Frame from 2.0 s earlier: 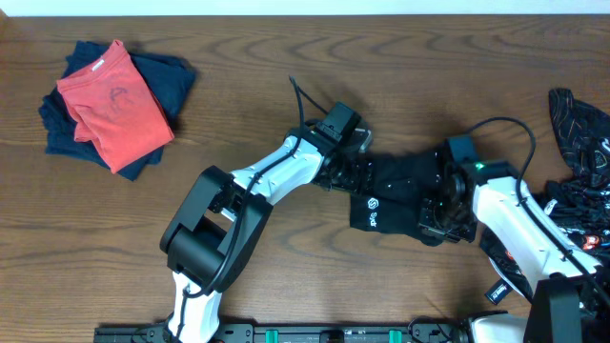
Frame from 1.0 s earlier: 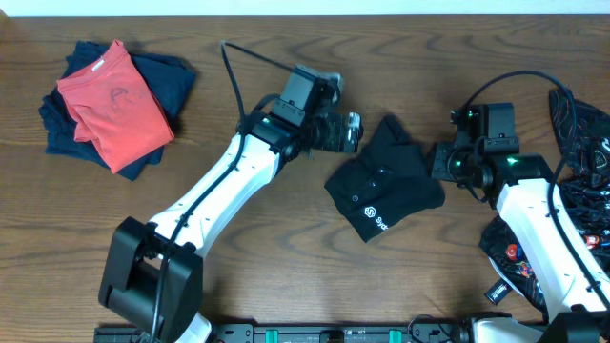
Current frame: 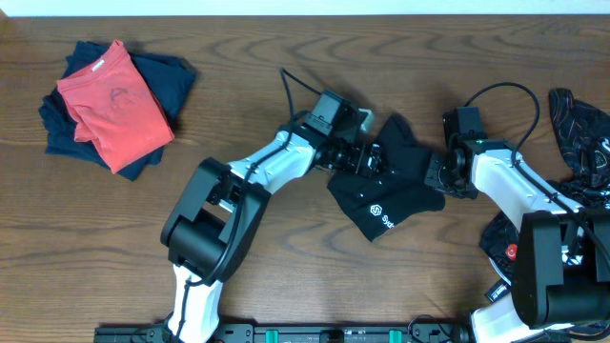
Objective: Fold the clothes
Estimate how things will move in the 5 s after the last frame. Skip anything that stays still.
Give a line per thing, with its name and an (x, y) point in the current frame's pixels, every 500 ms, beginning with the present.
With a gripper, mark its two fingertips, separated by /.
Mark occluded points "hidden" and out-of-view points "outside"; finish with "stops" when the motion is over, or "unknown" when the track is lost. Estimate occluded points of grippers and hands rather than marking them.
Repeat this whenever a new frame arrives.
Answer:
black shirt with white logo: (387, 179) (370, 169) (360, 187) (364, 187) (353, 174) (332, 150) (284, 117) (156, 62) (121, 77) (99, 89) (100, 89)
robot's left gripper: (358, 160)/(390, 169) (373, 164)/(374, 165) (338, 184)/(347, 184) (313, 151)/(347, 143) (338, 161)/(372, 163) (366, 171)/(368, 172) (276, 82)/(278, 82) (120, 40)/(122, 39) (106, 56)/(108, 55) (37, 115)/(64, 80) (34, 70)/(63, 37)
robot's right gripper: (437, 183)/(448, 187) (446, 179)/(462, 184) (473, 168)/(494, 177) (472, 170)/(492, 178) (470, 171)/(491, 179) (469, 172)/(491, 180) (469, 174)/(491, 182) (469, 174)/(491, 182) (469, 174)/(491, 182) (469, 183)/(491, 191) (469, 184)/(491, 191)

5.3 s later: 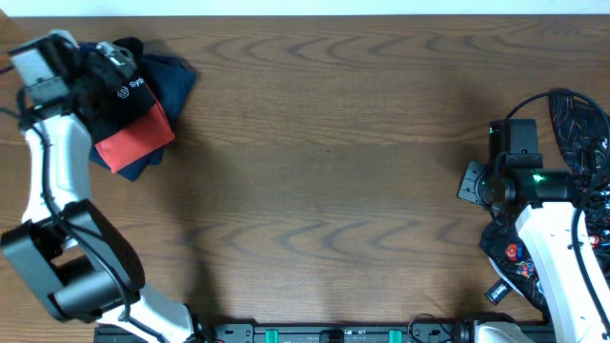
robot's left gripper: (99, 83)/(127, 53) (81, 46)/(112, 21) (78, 46)/(108, 18) (186, 71)/(224, 62) (243, 114)/(282, 116) (188, 84)/(235, 84) (103, 72)/(147, 59) (96, 50)/(137, 36) (95, 49)/(133, 37) outside (234, 131)/(275, 136)
robot's right gripper: (468, 184)/(491, 192) (466, 186)/(489, 193) (462, 182)/(486, 191) (459, 174)/(488, 184) (445, 150)/(488, 160) (445, 160)/(482, 167) (446, 171)/(481, 178) (446, 183)/(480, 190) (445, 183)/(482, 191) (442, 175)/(485, 185) (440, 152)/(487, 161)

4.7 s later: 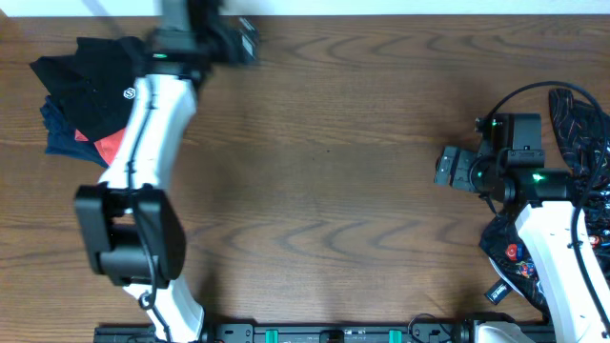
robot's left gripper: (216, 36)/(260, 42) (223, 143)/(266, 148) (197, 165)/(251, 181) (185, 221)/(238, 236) (185, 225)/(238, 241) (185, 225)/(238, 241) (185, 225)/(238, 241) (185, 225)/(238, 241) (185, 225)/(238, 241) (178, 232)/(232, 247) (157, 225)/(211, 225)
robot's right gripper: (440, 162)/(487, 173) (445, 151)/(493, 162) (483, 193)/(536, 210) (475, 237)/(527, 255) (476, 238)/(528, 255) (468, 198)/(519, 205) (456, 189)/(507, 193) stops

